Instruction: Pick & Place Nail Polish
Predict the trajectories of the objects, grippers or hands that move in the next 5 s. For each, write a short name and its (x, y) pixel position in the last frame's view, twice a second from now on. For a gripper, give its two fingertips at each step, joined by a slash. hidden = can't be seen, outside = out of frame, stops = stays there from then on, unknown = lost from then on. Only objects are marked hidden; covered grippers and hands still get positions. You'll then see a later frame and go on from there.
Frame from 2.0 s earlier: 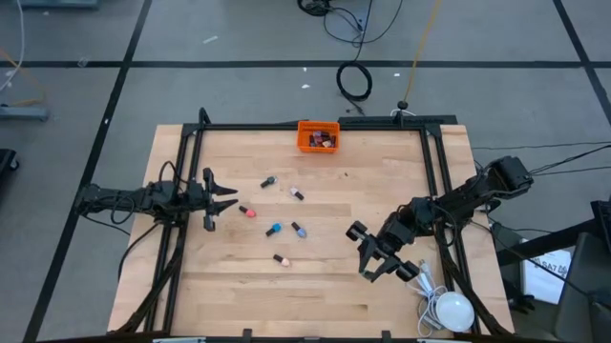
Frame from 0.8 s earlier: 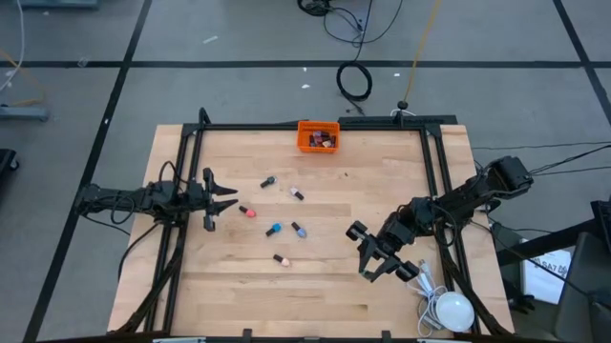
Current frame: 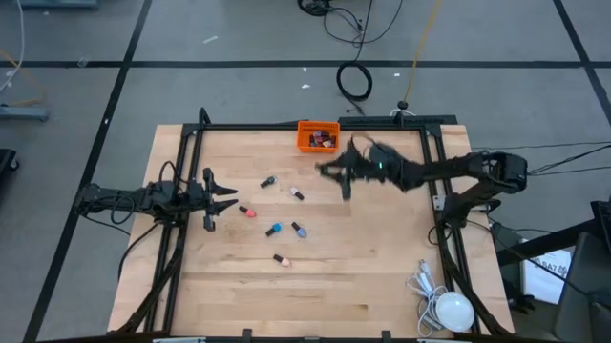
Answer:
green nail polish bottle: (320, 168) (318, 149) (317, 134) hidden (326, 135) stops
robot's right gripper: (320, 172)/(321, 166) (319, 139)/(321, 134) (317, 135)/(321, 129) (316, 131)/(319, 124) (354, 160)/(354, 151) (377, 171)/(378, 163) (384, 168)/(384, 165) (383, 189)/(383, 189) (392, 203)/(392, 203) (386, 201)/(386, 201) (385, 197)/(385, 197)

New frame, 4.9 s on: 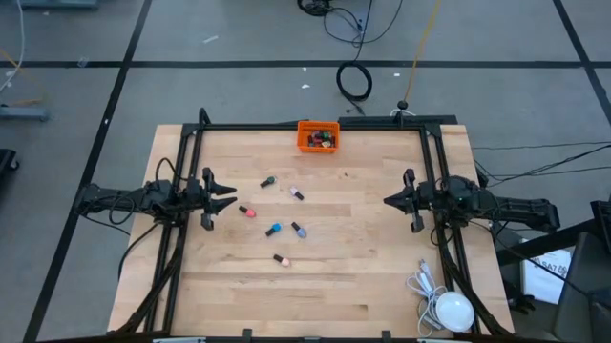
hot pink nail polish bottle: (247, 212) (247, 212) (247, 212) (247, 212) (247, 212) (249, 210) (251, 209) (275, 206) (272, 221) (262, 241) (266, 242)
robot's left gripper: (238, 190)/(238, 198) (241, 183)/(243, 189) (255, 202)/(258, 216) (241, 203)/(243, 219) (243, 202)/(244, 217) (245, 206)/(246, 216) (250, 210)/(250, 212) (273, 206)/(273, 209) (286, 218)/(285, 222) (261, 251)/(258, 254) (265, 253)/(262, 256)

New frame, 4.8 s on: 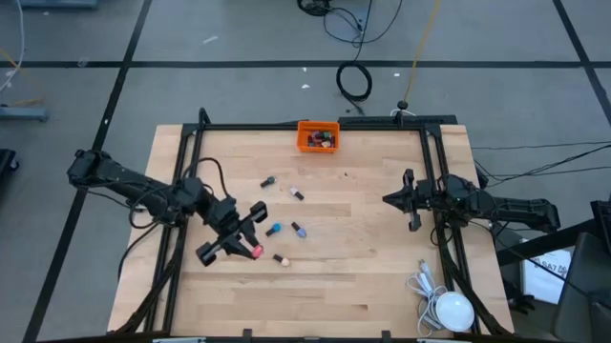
hot pink nail polish bottle: (256, 252) (280, 226) (305, 200) (321, 168) (319, 137) (316, 131) (314, 135) stops
robot's left gripper: (262, 255)/(258, 258) (291, 219)/(291, 223) (309, 186)/(310, 189) (319, 165)/(319, 167) (310, 129)/(311, 131) (314, 134)/(315, 137) (313, 132)/(315, 137) (292, 138)/(294, 143) (260, 173)/(266, 182) (260, 174)/(268, 187) (261, 178)/(269, 191)
robot's right gripper: (383, 198)/(383, 198) (383, 197)/(383, 197) (374, 192)/(374, 192) (361, 195)/(361, 195) stops

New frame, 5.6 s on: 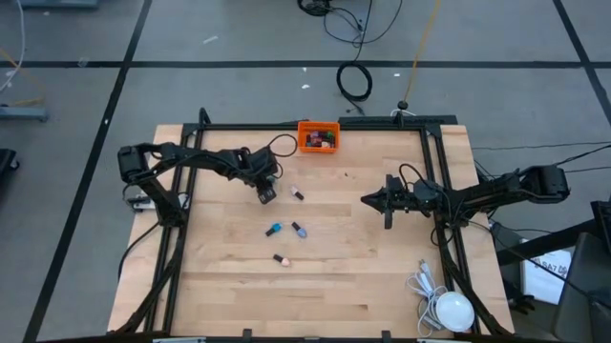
dark gray nail polish bottle: (268, 182) hidden hidden (303, 183) (301, 189) (298, 199) (297, 200) (309, 164) (320, 128) hidden hidden
robot's left gripper: (262, 184)/(265, 191) (264, 187)/(265, 189) (269, 171)/(270, 173) (293, 172)/(294, 174) (299, 205)/(298, 207) (293, 214)/(291, 216) (302, 202)/(301, 204) (313, 148)/(314, 150) (320, 130)/(321, 131) (314, 133)/(316, 135) (309, 128)/(316, 134)

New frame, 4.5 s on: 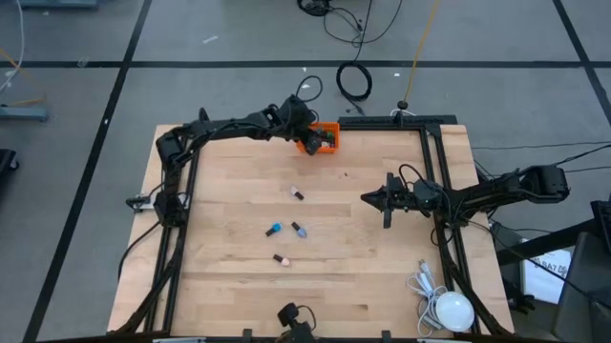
robot's left gripper: (314, 133)/(316, 135) (309, 128)/(316, 134) (286, 144)/(293, 155) (264, 216)/(269, 228) (266, 220)/(272, 232) (269, 225)/(275, 236) (268, 226)/(273, 237) (268, 226)/(273, 238) (267, 226)/(272, 238) (268, 229)/(271, 235) (271, 228)/(271, 230)

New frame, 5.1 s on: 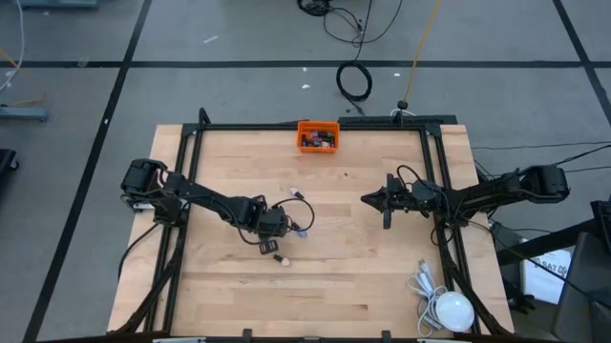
bright blue nail polish bottle: hidden (285, 212) (301, 196) (314, 155) (313, 118) (320, 129) (326, 141) stops
robot's left gripper: (273, 225)/(273, 227) (284, 205)/(283, 207) (297, 192)/(297, 194) (324, 168)/(324, 170) (312, 121)/(313, 123) (318, 132)/(319, 134) (316, 127)/(320, 133) (304, 154)/(305, 161) (278, 230)/(276, 237) (274, 253)/(271, 260) (279, 253)/(276, 260)

